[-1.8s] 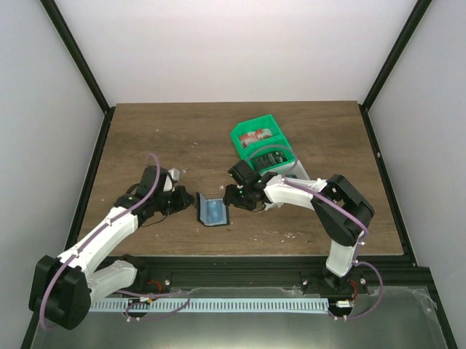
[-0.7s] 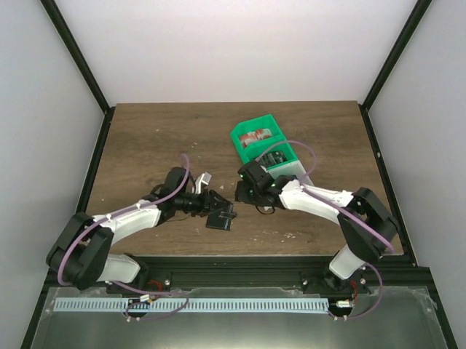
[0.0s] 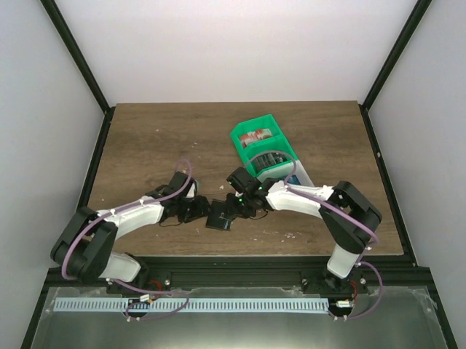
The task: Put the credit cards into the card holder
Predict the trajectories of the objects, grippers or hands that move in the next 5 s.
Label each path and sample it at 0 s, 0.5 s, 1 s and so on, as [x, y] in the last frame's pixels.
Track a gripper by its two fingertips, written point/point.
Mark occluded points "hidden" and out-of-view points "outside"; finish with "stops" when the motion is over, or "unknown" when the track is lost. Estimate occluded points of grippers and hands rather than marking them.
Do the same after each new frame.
black card holder: [220, 215] [219, 215] [218, 204] [218, 182] [214, 140] [222, 154] [235, 202] [237, 213] [237, 217] [235, 220] [231, 222]
robot's left gripper: [202, 214]/[213, 211] [209, 217]/[218, 213] [216, 213]/[218, 213] [214, 180]/[216, 180] [204, 149]/[206, 151] [215, 157]/[216, 159] [229, 203]/[229, 205] [235, 207]/[231, 222] [223, 192]/[228, 218] [199, 183]/[222, 188] [205, 223]/[218, 220]
robot's right gripper: [225, 212]/[231, 213] [227, 214]/[232, 215] [227, 211]/[233, 212] [233, 166]/[249, 175] [229, 133]/[242, 141] [226, 135]/[242, 144] [239, 168]/[256, 176] [238, 176]/[254, 183] [235, 189]/[249, 195] [240, 211]/[247, 213] [238, 220]/[241, 221]

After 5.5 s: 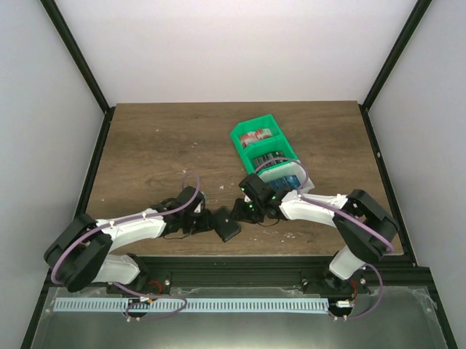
robot's left gripper: [208, 225]/[216, 224] [211, 217]/[218, 216] [213, 211]/[221, 211] [211, 212]/[218, 211] [211, 212]/[217, 211] [210, 213]/[216, 212] [207, 216]/[214, 215] [208, 221]/[214, 219] stops
robot's right gripper: [230, 216]/[237, 217] [242, 213]/[249, 214] [232, 218]/[242, 220] [221, 217]/[236, 218] [220, 215]/[236, 215] [239, 219]/[251, 218] [240, 218]/[246, 218] [238, 219]/[243, 219] [237, 217]/[244, 217] [240, 216]/[240, 216] [232, 216]/[232, 216]

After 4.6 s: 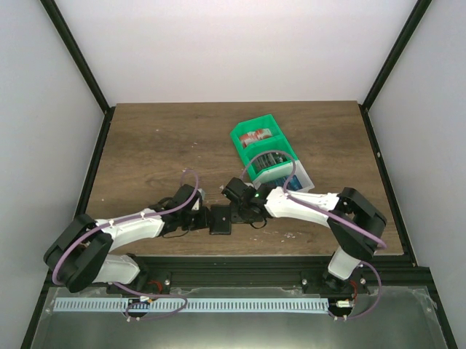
robot's right gripper: [239, 216]/[239, 216] [230, 216]/[230, 216] [227, 218]/[227, 218] [224, 217]/[224, 217] [223, 218]/[223, 218] [223, 217]/[223, 217] [223, 218]/[223, 218] [224, 217]/[224, 217] [230, 214]/[230, 214] stops

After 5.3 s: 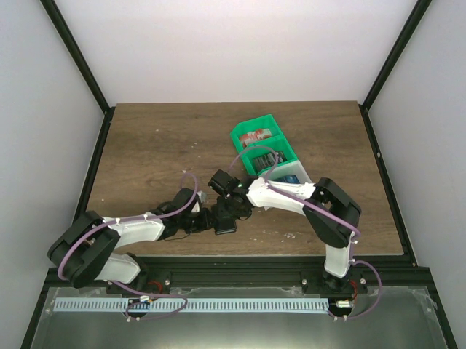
robot's left gripper: [214, 222]/[218, 222] [214, 222]/[217, 222] [214, 222]/[217, 222] [214, 222]/[217, 222] [214, 222]/[217, 222] [214, 222]/[217, 222] [214, 222]/[217, 221] [209, 220]/[215, 219] [197, 191]/[212, 189] [139, 158]/[165, 156] [114, 166]/[143, 161]
robot's right gripper: [226, 215]/[226, 215] [226, 215]/[226, 215] [226, 216]/[226, 216] [225, 216]/[225, 216] [225, 217]/[225, 217] [225, 217]/[225, 217] [225, 218]/[225, 218] [219, 212]/[227, 213] [236, 183]/[252, 186] [285, 156]/[306, 167] [308, 154]/[329, 167]

